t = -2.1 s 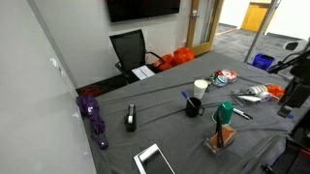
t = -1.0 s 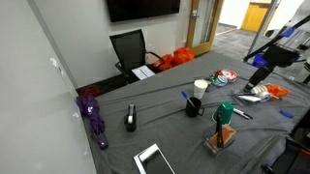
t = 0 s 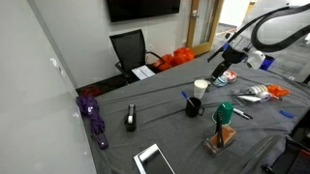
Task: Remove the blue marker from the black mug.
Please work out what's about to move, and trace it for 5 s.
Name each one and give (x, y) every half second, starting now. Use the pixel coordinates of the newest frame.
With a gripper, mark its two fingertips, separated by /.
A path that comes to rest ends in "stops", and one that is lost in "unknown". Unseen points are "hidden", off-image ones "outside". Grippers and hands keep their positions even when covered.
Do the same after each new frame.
gripper: (218, 75)/(212, 81) (208, 76)/(203, 83) (207, 76)/(202, 83) (201, 83)/(195, 91) (193, 86)/(187, 95) (188, 89)/(182, 97) (186, 91)/(181, 100) (184, 95)/(181, 99) (183, 96)/(182, 97) (183, 92)/(181, 94) (183, 88)/(182, 89)

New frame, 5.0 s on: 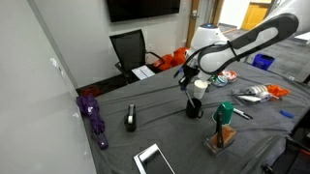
blue marker: (190, 99) (192, 95) (196, 90) (200, 88) (204, 85) (208, 83) (217, 86) (226, 89) (232, 96) (235, 103) (238, 107)
gripper: (183, 88)/(182, 89) (186, 84)/(184, 85) (191, 79)/(189, 80) (200, 75)/(198, 76) (201, 74)/(199, 76) (202, 74)/(200, 75) (211, 72)/(209, 73) (219, 79)/(217, 80) (225, 86)/(223, 88) (228, 93)/(226, 95) (229, 99)/(227, 101)

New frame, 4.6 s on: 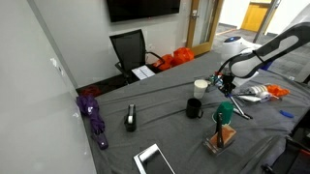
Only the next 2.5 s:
blue marker: (236, 104) (238, 107) (240, 110) (234, 113) stops
gripper: (228, 95)/(226, 96) (230, 100)/(228, 102) (232, 101)/(230, 103) (234, 99)/(228, 104) (234, 95)/(224, 103) (230, 92)/(220, 99)

